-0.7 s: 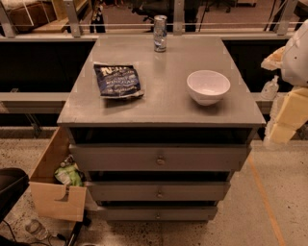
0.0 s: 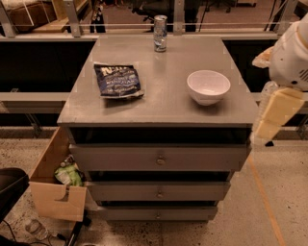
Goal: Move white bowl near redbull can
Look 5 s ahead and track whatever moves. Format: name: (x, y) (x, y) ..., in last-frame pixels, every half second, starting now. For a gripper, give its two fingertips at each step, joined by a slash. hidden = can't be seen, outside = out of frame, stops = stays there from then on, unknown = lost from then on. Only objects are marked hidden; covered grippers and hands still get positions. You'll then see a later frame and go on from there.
white bowl: (208, 87) (208, 87) (208, 87) (208, 87) (208, 87) (209, 90) (209, 92) (208, 94) (212, 91) (220, 83) (233, 70)
robot gripper: (257, 142)/(254, 63) (237, 136)/(235, 65) (216, 130)/(217, 66) (212, 133)/(214, 72) (206, 133)/(210, 77) (204, 120)/(209, 91) (204, 114)/(209, 98) (205, 111)/(208, 102) (209, 107)/(211, 100) (217, 98)/(219, 92) (231, 83)/(232, 77)

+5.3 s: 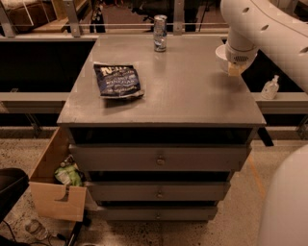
white bowl: (236, 59) (228, 46) (219, 34) (216, 27) (211, 31) (204, 36) (200, 38) (196, 37) (193, 35) (193, 36) (192, 39)
robot gripper: (233, 73)/(234, 67) (225, 62)/(226, 56) (218, 50)/(218, 45) (214, 44)/(214, 39) (208, 48)/(209, 43) (202, 51)/(203, 46) (197, 53)/(198, 49) (193, 52)/(195, 48) (191, 51)/(192, 46) (190, 52)/(192, 48) (189, 55)/(191, 49)

